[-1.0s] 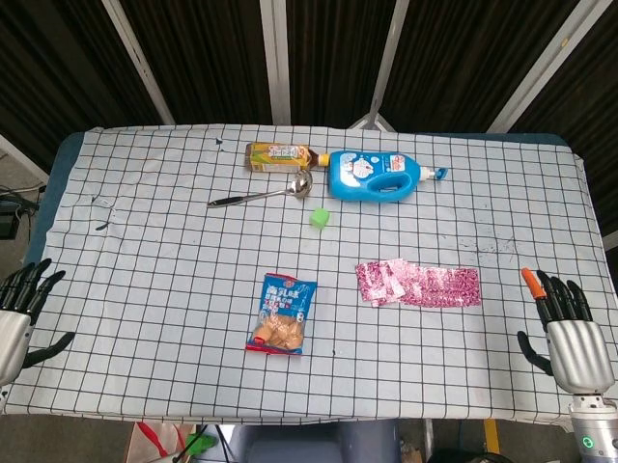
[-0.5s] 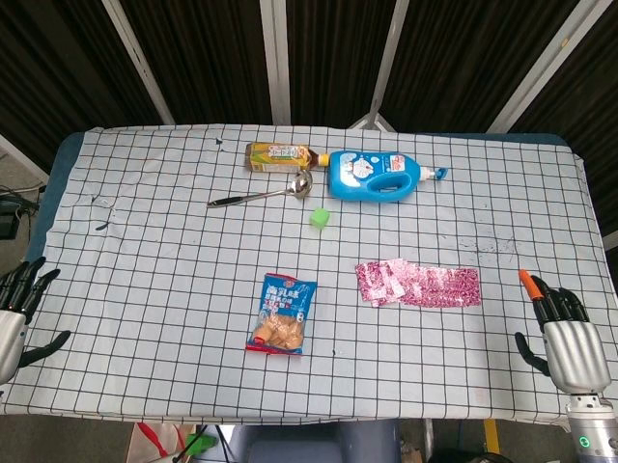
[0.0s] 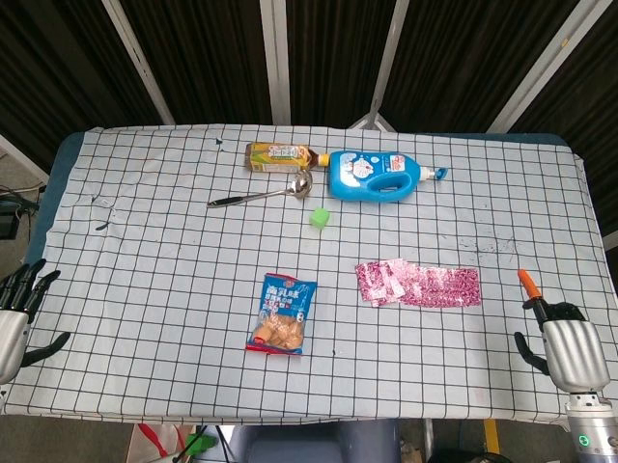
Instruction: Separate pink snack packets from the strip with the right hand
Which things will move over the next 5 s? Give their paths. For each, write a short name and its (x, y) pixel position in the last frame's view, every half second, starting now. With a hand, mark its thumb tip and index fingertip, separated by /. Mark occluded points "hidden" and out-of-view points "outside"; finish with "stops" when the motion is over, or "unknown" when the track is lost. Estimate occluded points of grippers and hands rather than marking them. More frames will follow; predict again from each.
pink patterned packet: (371, 282) (371, 282) (371, 282) (371, 282) (371, 282) (372, 280) (363, 282) (348, 287) (332, 294) stops
left robot hand: (69, 333)/(60, 271) (62, 328)/(48, 267) (61, 325)/(47, 262) (59, 323)/(44, 261) (60, 323)/(46, 261) (60, 323)/(46, 261) (60, 324)/(46, 262) (59, 325)/(45, 262) (58, 325)/(44, 262) stops
right robot hand: (517, 333)/(520, 270) (470, 330)/(453, 280) (416, 319)/(390, 284) (388, 315)/(363, 284) (388, 314)/(365, 283) (389, 314)/(366, 281) (377, 317)/(355, 285) (361, 322)/(338, 291) (352, 322)/(331, 292) (375, 310)/(353, 275) (396, 312)/(374, 278)

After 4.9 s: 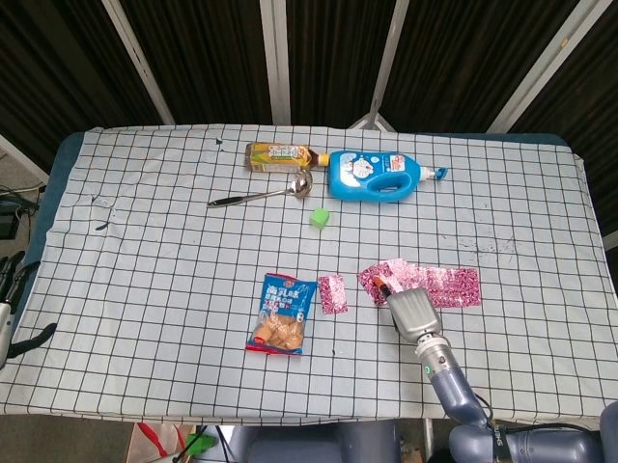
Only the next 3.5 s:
pink patterned packet: (378, 285) (379, 286) (382, 295) (384, 312) (384, 318) (384, 318) (381, 333) (380, 338)
right robot hand: (396, 312)/(374, 277) (395, 314)/(374, 281) (403, 325)/(380, 292) (414, 348)/(389, 313) (417, 351)/(391, 314) (409, 344)/(386, 310) (407, 357)/(383, 324) (402, 340)/(377, 302)

